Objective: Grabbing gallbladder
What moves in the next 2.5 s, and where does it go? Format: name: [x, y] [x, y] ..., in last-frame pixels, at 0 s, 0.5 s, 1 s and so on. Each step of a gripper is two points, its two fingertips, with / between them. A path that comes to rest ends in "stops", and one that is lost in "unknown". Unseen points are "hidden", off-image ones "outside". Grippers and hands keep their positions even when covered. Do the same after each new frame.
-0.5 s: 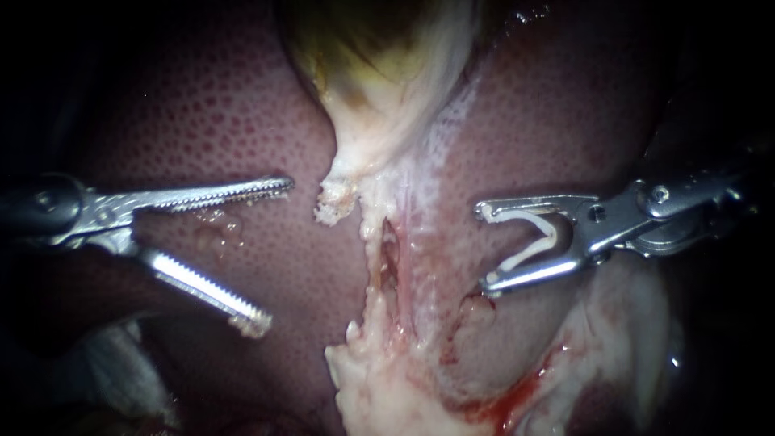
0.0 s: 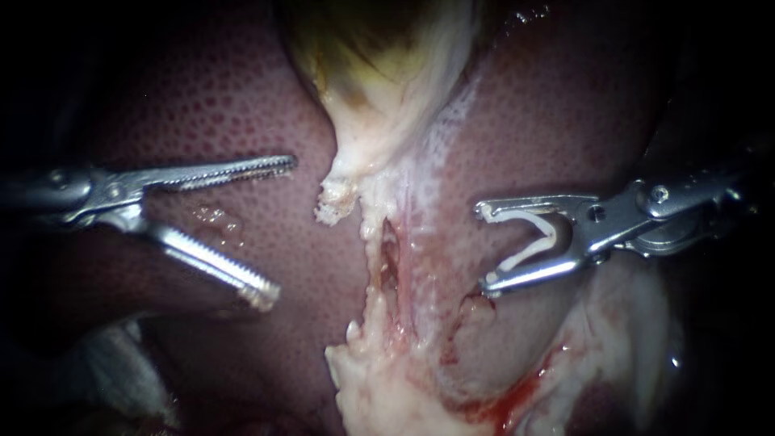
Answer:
green and white gallbladder: [379, 75] [379, 75] [379, 75] [377, 74] [367, 70] [362, 68]
left gripper: [294, 162]/[276, 297] [318, 169]/[307, 253] [343, 176]/[339, 210] [341, 176]/[340, 192] [291, 142]/[289, 161] [276, 132]/[273, 152]

